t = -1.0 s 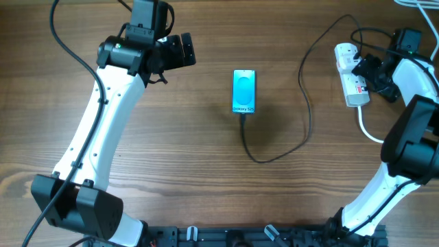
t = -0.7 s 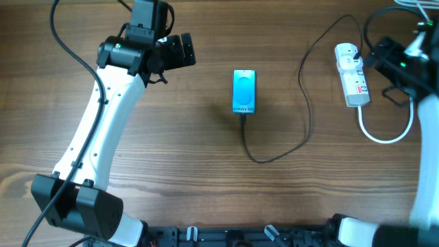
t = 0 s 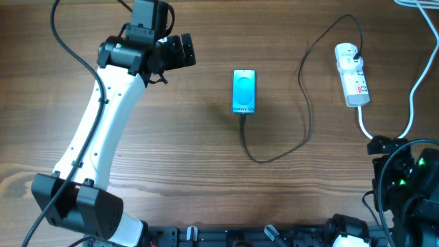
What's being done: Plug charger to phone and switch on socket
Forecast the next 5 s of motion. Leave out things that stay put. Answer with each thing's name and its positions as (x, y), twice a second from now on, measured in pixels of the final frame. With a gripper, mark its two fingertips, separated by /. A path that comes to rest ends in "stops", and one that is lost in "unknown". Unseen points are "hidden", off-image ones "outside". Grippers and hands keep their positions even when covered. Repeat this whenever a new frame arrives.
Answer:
robot's left gripper: (153, 57)/(189, 51) (153, 57)/(189, 51) (153, 57)/(189, 51) (153, 57)/(189, 51) (153, 57)/(189, 51) (135, 81)/(171, 75) (104, 107)/(141, 97) (113, 130)/(149, 126) (112, 129)/(148, 127) (115, 132)/(150, 130) (119, 130)/(155, 132)
robot's right gripper: (377, 137)/(382, 176) (319, 133)/(360, 126) (303, 135)/(339, 126) (309, 129)/(346, 123) stops

